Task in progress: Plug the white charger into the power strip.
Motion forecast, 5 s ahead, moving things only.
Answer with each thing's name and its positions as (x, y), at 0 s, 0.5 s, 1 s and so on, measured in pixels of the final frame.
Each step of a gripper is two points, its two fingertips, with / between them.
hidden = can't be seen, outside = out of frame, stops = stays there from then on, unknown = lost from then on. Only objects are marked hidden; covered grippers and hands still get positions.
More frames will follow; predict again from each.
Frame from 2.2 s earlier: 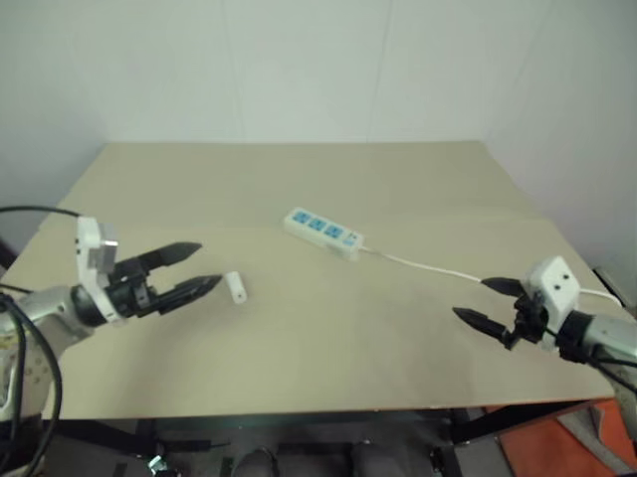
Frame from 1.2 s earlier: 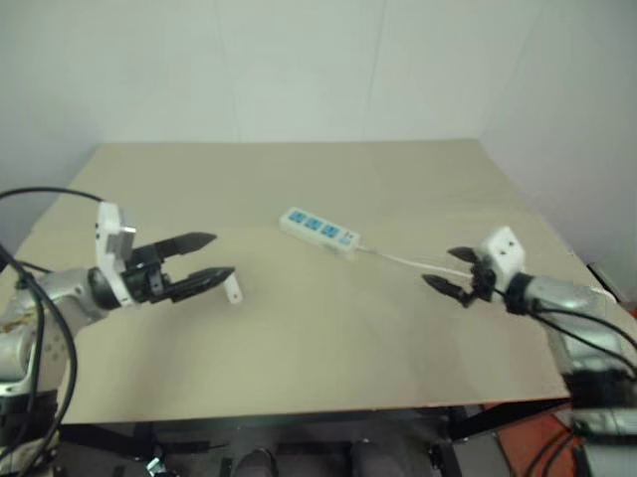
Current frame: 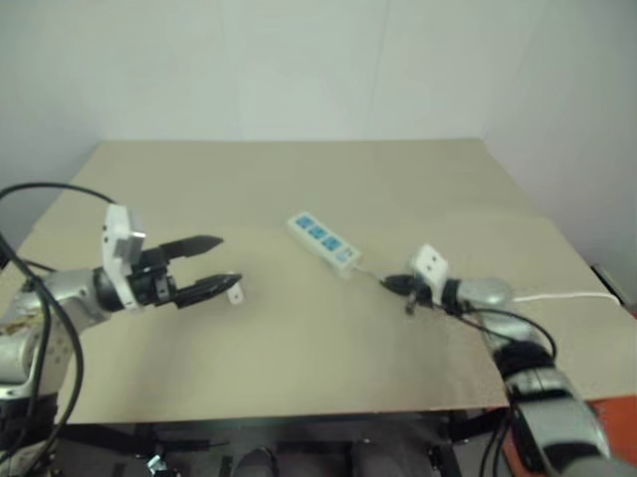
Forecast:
white power strip with blue sockets: (323, 243) (332, 270) (333, 270) (333, 270) (333, 270) (335, 275) (341, 298) (339, 305) stops
left gripper: (224, 240)/(243, 275) (233, 239)/(249, 275) (235, 236)/(250, 272) (234, 236)/(250, 273) (236, 238)/(252, 274) (245, 228)/(257, 267) (261, 236)/(243, 279) (260, 262)/(220, 290) (255, 286)/(200, 297) (258, 290)/(202, 300) (259, 292)/(206, 301)
right gripper: (383, 278)/(379, 283) (391, 300)/(378, 313) (381, 281)/(354, 303) (369, 278)/(340, 296) (363, 279)/(334, 295) (364, 281)/(337, 299) (378, 297)/(356, 325) (378, 302)/(357, 332) (374, 302)/(352, 332) stops

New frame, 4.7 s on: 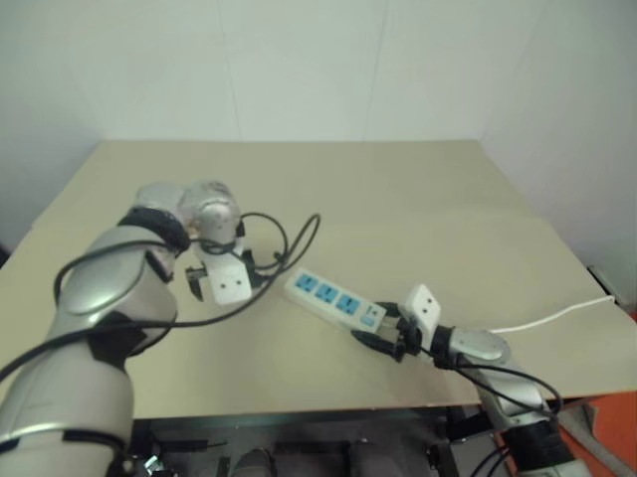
white charger: hidden hidden hidden (262, 279) (284, 241) (298, 255) (305, 281) (310, 290) (312, 296) (313, 298) (311, 304)
white power strip with blue sockets: (335, 304) (335, 304) (335, 304) (335, 304) (320, 303) (304, 305) (298, 308) stops
left gripper: (259, 291)/(203, 301) (259, 292)/(207, 300) (244, 291)/(218, 298) (260, 280)/(243, 288) (292, 228)/(286, 242) (309, 238)/(308, 252) (316, 264)/(315, 276) (321, 273)/(320, 285) (323, 279)/(323, 291) (324, 282)/(324, 294) (322, 290)/(322, 302)
right gripper: (373, 303)/(350, 332) (374, 303)/(350, 332) (374, 303)/(350, 332) (375, 304)/(351, 332) (357, 295)/(343, 327) (341, 292)/(332, 327) (335, 293)/(326, 329) stops

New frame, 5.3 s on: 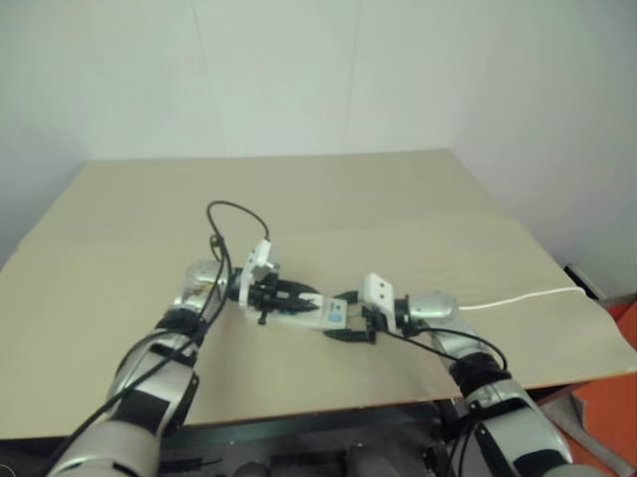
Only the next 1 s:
left gripper: (321, 294)/(320, 307) (305, 289)/(305, 311) (285, 280)/(287, 314)

